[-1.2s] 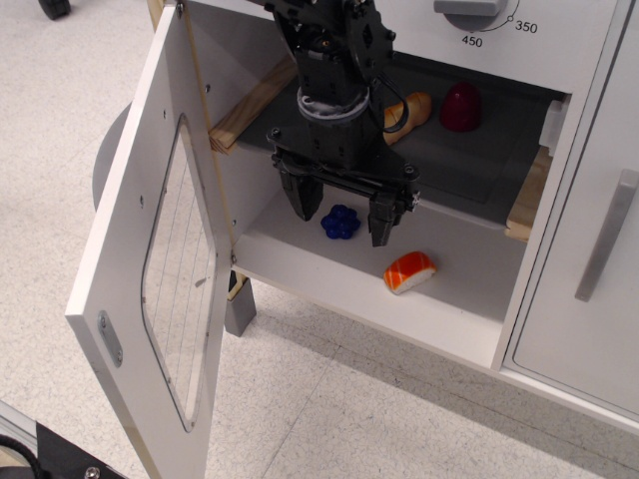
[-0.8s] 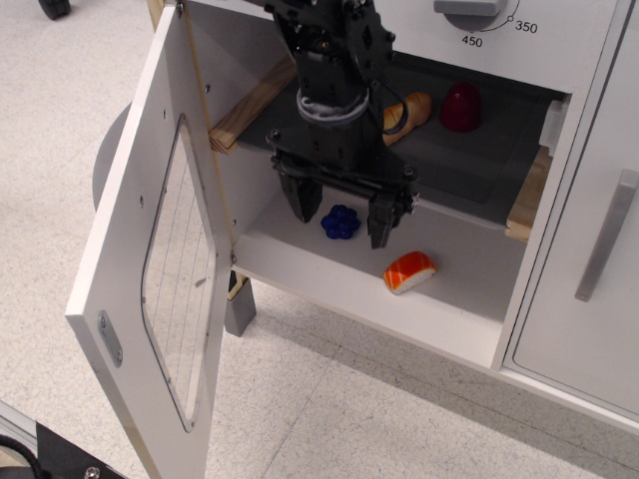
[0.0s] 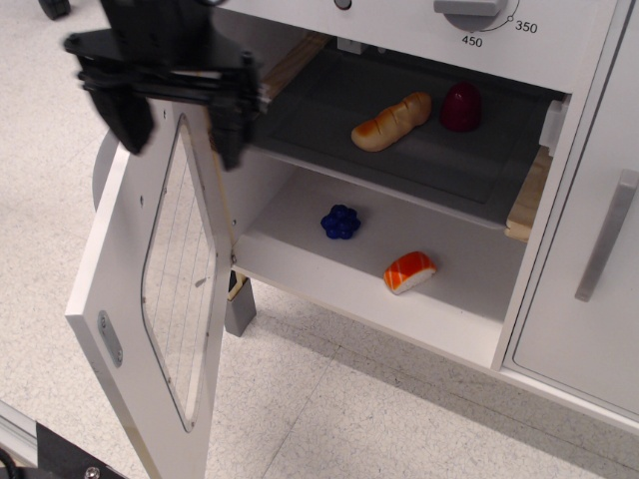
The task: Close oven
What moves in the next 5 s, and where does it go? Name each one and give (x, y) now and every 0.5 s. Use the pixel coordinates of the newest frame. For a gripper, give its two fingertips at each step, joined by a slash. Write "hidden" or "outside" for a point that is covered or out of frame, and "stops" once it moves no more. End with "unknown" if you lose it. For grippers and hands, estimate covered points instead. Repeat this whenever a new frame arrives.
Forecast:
white oven door with window: (168, 277) (169, 277) (199, 271) (267, 254) (314, 240) (327, 231) (329, 229) (332, 226) (344, 214) (355, 199) (361, 190)
black robot gripper: (135, 153)/(231, 169) (88, 175)/(182, 189) (142, 190)/(238, 193) (242, 171)/(335, 159) (321, 155)/(414, 134) (351, 152)/(449, 136) (329, 190)/(428, 188) (333, 227)/(419, 236) (354, 237)/(430, 251) (387, 215)/(458, 228) (401, 207)/(470, 221)

